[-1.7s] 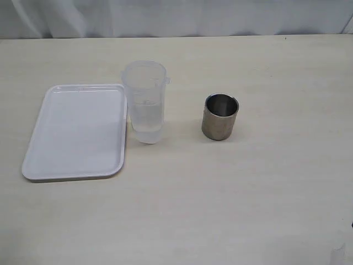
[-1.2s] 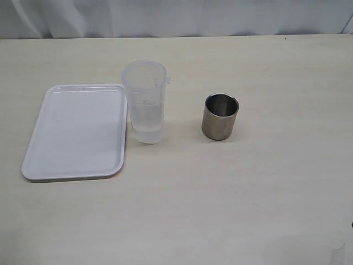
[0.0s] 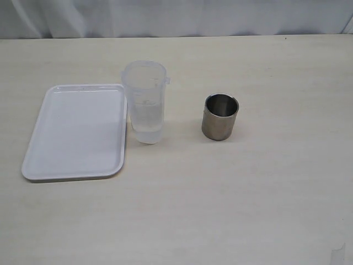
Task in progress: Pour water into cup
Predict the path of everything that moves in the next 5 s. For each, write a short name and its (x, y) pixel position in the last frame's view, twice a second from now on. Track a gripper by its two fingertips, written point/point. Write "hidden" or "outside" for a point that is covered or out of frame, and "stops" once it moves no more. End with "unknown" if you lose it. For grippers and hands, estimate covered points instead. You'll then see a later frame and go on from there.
robot's left gripper: outside outside/(9, 49) (41, 62)/(82, 95) (91, 81)/(116, 115) (120, 81)/(140, 114) (141, 83)/(160, 117) (148, 80)/(169, 112) (147, 79)/(169, 108) (149, 82)/(170, 111) stops

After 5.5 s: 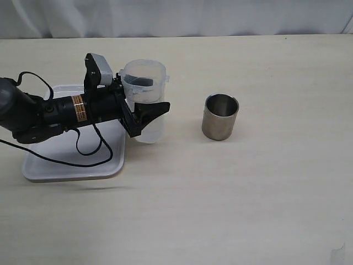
robot's right gripper: outside (310, 74)/outside (246, 97)/(287, 76) (231, 108)/(270, 90) (213, 123)/(246, 100) (202, 127)/(230, 101) (199, 126)/(225, 100) (198, 126)/(225, 101) (197, 129)/(222, 102) (198, 127)/(224, 102) (197, 126)/(224, 101)

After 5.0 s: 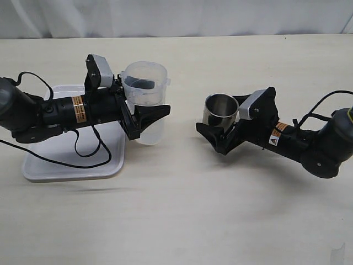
clear plastic pitcher: (146, 103) (146, 103) (146, 103) (146, 103) (146, 103) (146, 102) (144, 89) (142, 77) stops
steel cup: (220, 117) (220, 117) (220, 117) (219, 118) (206, 120) (188, 128) (183, 135) (182, 140) (177, 139) (171, 138) (170, 139)
robot's left gripper: (154, 87)/(169, 110) (154, 87)/(169, 110) (154, 87)/(169, 110) (154, 87)/(169, 110) (154, 87)/(169, 110) (153, 85)/(168, 106) (148, 76)/(165, 98) (145, 62)/(163, 89) (144, 57)/(161, 88) stops
robot's right gripper: (197, 126)/(224, 101) (198, 125)/(225, 100) (199, 123)/(224, 101) (201, 122)/(220, 104) (188, 131)/(201, 109) (171, 140)/(178, 114) (166, 152)/(170, 125) (169, 155)/(172, 128) (166, 155)/(168, 127) (157, 153)/(159, 125) (158, 156)/(159, 127)

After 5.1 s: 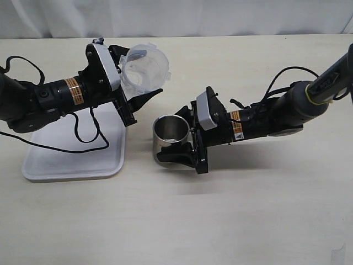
clear plastic pitcher: (142, 75) (142, 76) (143, 78) (143, 80) (142, 80) (142, 80) (142, 79) (142, 78) (145, 73) (148, 69) (146, 67)
steel cup: (170, 139) (170, 141) (163, 141) stops
robot's left gripper: (145, 55)/(159, 89) (144, 58)/(157, 92) (145, 61)/(157, 96) (147, 60)/(155, 96) (149, 60)/(153, 96) (149, 58)/(152, 94) (149, 58)/(151, 93) (151, 57)/(151, 91) (153, 54)/(151, 86) (162, 51)/(160, 81) (162, 53)/(157, 82)
robot's right gripper: (158, 156)/(159, 128) (159, 160)/(158, 130) (151, 163)/(149, 132) (151, 158)/(151, 129) (150, 158)/(150, 128) (149, 157)/(149, 128) (149, 157)/(149, 128) (149, 157)/(149, 128) (149, 157)/(149, 128) (150, 159)/(149, 129) (151, 159)/(151, 130)

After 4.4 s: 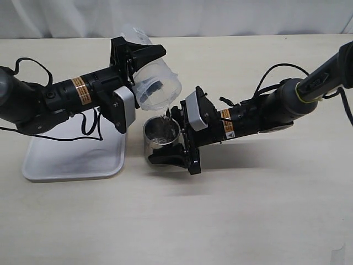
clear plastic pitcher: (148, 69) (146, 68) (145, 66) (143, 65) (142, 62) (142, 60) (84, 45) (0, 36) (15, 33) (20, 34) (21, 36)
robot's left gripper: (162, 51)/(160, 81) (162, 53)/(157, 82) (160, 51)/(155, 78) (160, 51)/(155, 79) (160, 51)/(155, 79) (147, 34)/(152, 68) (69, 11)/(103, 32) outside/(20, 31) (13, 28)/(45, 29) (16, 28)/(46, 29) (17, 32)/(47, 31)

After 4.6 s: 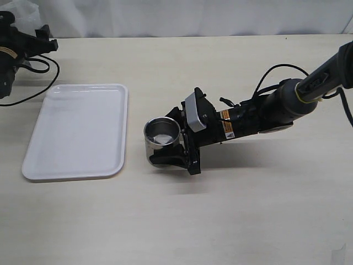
clear plastic pitcher: (20, 35) (21, 36) (23, 38) (24, 40) stops
steel cup: (162, 141) (162, 141) (162, 141) (162, 141) (162, 141) (162, 141) (162, 140) (154, 128) (135, 123) (113, 126) (91, 129)
robot's left gripper: (16, 29)/(46, 29) (17, 32)/(47, 32) (14, 38)/(54, 37) (15, 45)/(55, 45) (9, 51)/(52, 54) outside/(37, 70) outside/(40, 82) outside/(43, 83) stops
robot's right gripper: (151, 159)/(151, 130) (151, 159)/(151, 130) (151, 159)/(151, 130) (151, 159)/(151, 130) (151, 159)/(151, 130) (151, 159)/(151, 130) (151, 157)/(151, 128) (147, 146)/(148, 117) (108, 133)/(111, 103) (82, 135)/(86, 107) (72, 148)/(76, 120)

